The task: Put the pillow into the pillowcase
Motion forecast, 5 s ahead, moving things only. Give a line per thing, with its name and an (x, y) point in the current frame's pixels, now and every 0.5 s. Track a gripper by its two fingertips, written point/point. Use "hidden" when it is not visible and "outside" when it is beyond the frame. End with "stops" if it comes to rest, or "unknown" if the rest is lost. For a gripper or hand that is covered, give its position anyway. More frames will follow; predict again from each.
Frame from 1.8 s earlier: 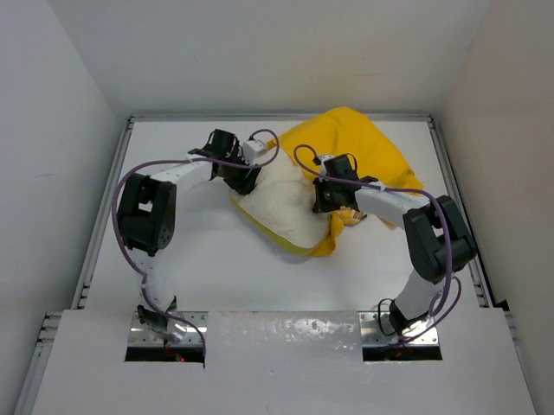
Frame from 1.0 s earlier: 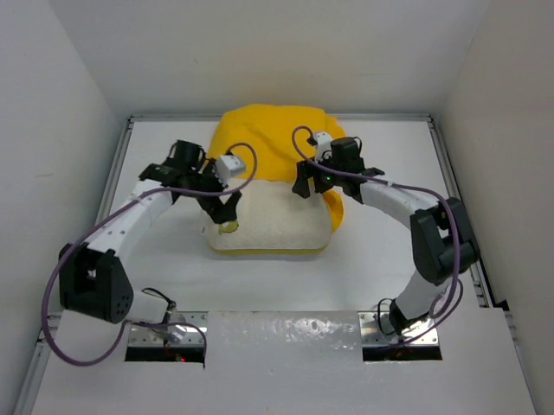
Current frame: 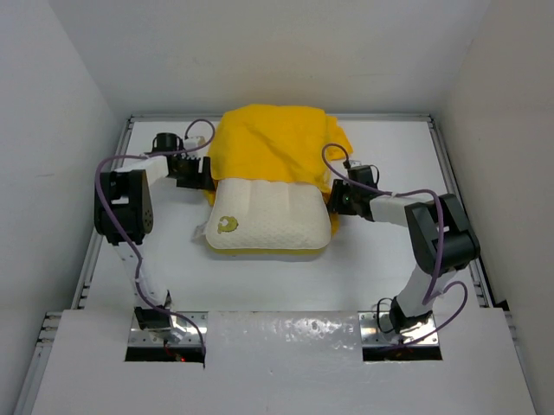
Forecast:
white pillow: (270, 188) (272, 198) (222, 103) (227, 85) (185, 137) (194, 148) (205, 141) (202, 148) (201, 141) (200, 141) (213, 151)
yellow Pikachu pillowcase: (275, 156) (280, 164) (273, 168) (223, 160) (132, 156) (153, 160) (165, 156) (163, 162) (160, 158) (161, 160) (169, 164)
robot's left gripper: (201, 188)/(215, 189) (221, 202)/(222, 202) (174, 107)/(175, 108) (140, 59)/(140, 59) (128, 52)/(129, 53) (153, 76)/(155, 77) (164, 78)/(166, 78) (169, 82)/(171, 83) (169, 83)/(170, 83) (170, 86)/(172, 87) (170, 88)/(172, 89)
robot's right gripper: (327, 208)/(336, 209) (322, 221)/(322, 221) (329, 106)/(329, 106) (335, 58)/(335, 59) (370, 70)/(370, 70) (278, 204)/(292, 198) (277, 203)/(299, 188) (247, 228)/(265, 214) (230, 211)/(250, 200) (217, 206)/(239, 197) (262, 199)/(262, 199)

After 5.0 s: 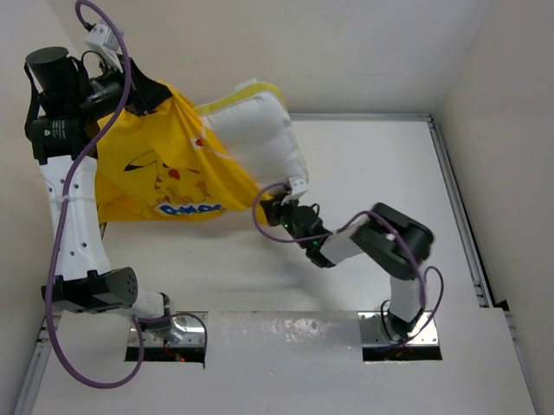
white pillow: (213, 151) (238, 79) (256, 95) (255, 89) (239, 95) (260, 144) (246, 137) (235, 118) (235, 88) (283, 163) (291, 175)
yellow Pikachu pillowcase: (169, 164) (241, 152) (251, 155) (255, 143) (237, 124) (262, 163) (243, 143) (235, 124) (235, 92) (284, 174) (292, 186)
robot's left gripper: (170, 88)/(172, 89) (156, 61)/(158, 61) (150, 58)/(152, 59) (149, 32)/(152, 32) (136, 28)/(138, 29) (162, 87)/(164, 88) (126, 19)/(128, 20) (135, 37)/(138, 37) (138, 1)/(140, 2) (153, 177)/(181, 206) (202, 175)/(220, 196)
robot's right gripper: (262, 199)/(262, 199) (328, 81)/(329, 81) (352, 93)/(353, 92) (357, 63)/(358, 62) (346, 41)/(347, 41) (375, 90)/(376, 90) (354, 41)/(356, 41) (344, 26)/(345, 25) (350, 1)/(351, 1) (353, 198)/(386, 192) (339, 220)/(365, 220)

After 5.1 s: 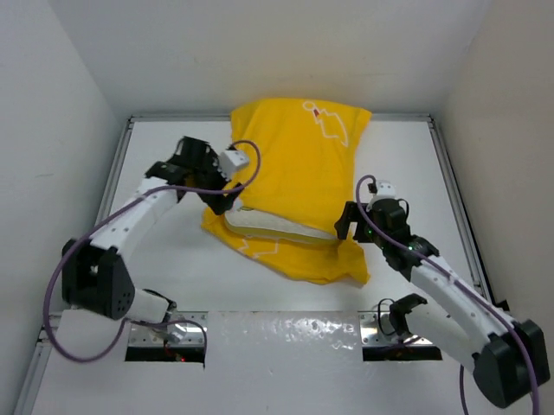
white pillow: (292, 175) (273, 176) (197, 185) (177, 194) (171, 188) (168, 182) (165, 187) (174, 208) (176, 216) (177, 216) (183, 216)
yellow Pikachu pillowcase: (292, 186) (275, 187) (206, 191) (185, 196) (179, 190) (172, 187) (174, 194) (183, 214) (182, 222) (182, 222) (189, 221)
robot's left gripper: (213, 183)/(231, 205) (230, 212)/(231, 213) (206, 207)/(224, 235) (230, 197)/(250, 220) (227, 191)/(229, 193) (217, 173)/(220, 175) (222, 183)/(224, 185) (230, 193)/(233, 195) (235, 218)/(237, 220) stops
robot's right gripper: (336, 224)/(362, 225) (323, 210)/(324, 210) (282, 158)/(307, 154) (299, 201)/(322, 201) (289, 206)/(296, 206) (242, 191)/(249, 191) (227, 194)/(248, 195) (269, 211)/(269, 211) (310, 214)/(311, 214) (262, 212)/(280, 209) (270, 214)/(270, 214)

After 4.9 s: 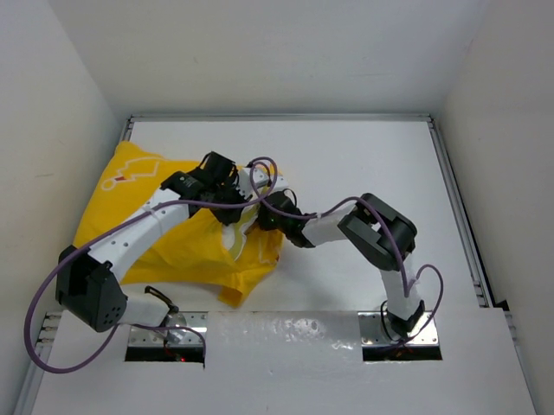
white pillow: (177, 217) (203, 214) (203, 209) (203, 202) (198, 196) (217, 195) (246, 172) (273, 164) stops
yellow Pikachu pillowcase: (182, 223) (210, 216) (206, 211) (205, 204) (204, 201) (222, 199) (246, 178) (265, 172) stops
robot's left gripper: (238, 217)/(240, 219) (248, 231)/(249, 233) (263, 219)/(265, 221) (267, 211)/(269, 213) (262, 204)/(264, 206) (274, 210)/(280, 218) (220, 117)/(243, 137) (177, 199)/(195, 209) (182, 238)/(202, 250) (191, 235)/(193, 235) (184, 228)/(185, 228)
robot's right gripper: (259, 216)/(260, 216) (310, 189)/(310, 190) (299, 189)/(300, 189) (291, 211)/(312, 211) (296, 226)/(297, 226) (288, 219)/(288, 219) (332, 125)/(344, 126) (364, 184)/(367, 185) (353, 177)/(370, 182) (355, 196)/(379, 203) (348, 203)/(355, 205)

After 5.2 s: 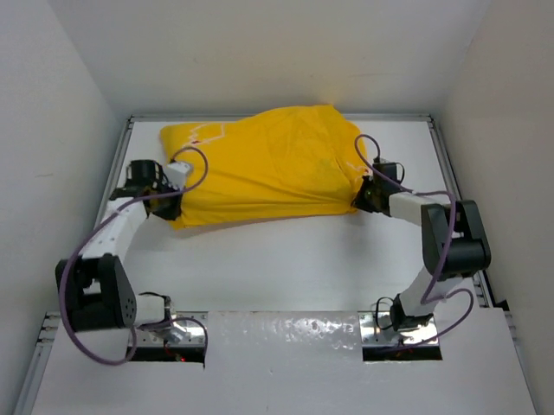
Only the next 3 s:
white pillow: (273, 162) (270, 168) (279, 196) (281, 222) (293, 227) (302, 216) (303, 210)
yellow Pikachu pillowcase: (264, 167) (273, 171) (287, 204) (287, 225) (295, 228) (302, 218) (303, 211)
robot's left gripper: (177, 212)/(179, 213) (103, 106)/(106, 107) (125, 164)/(128, 165) (118, 178)/(121, 180) (178, 153)/(179, 154) (176, 124)/(202, 123) (152, 116)/(184, 120)
robot's right gripper: (354, 205)/(354, 205) (444, 113)/(444, 113) (442, 172)/(443, 172) (461, 184)/(462, 184) (423, 158)/(424, 158) (381, 151)/(411, 151) (395, 148)/(432, 155)

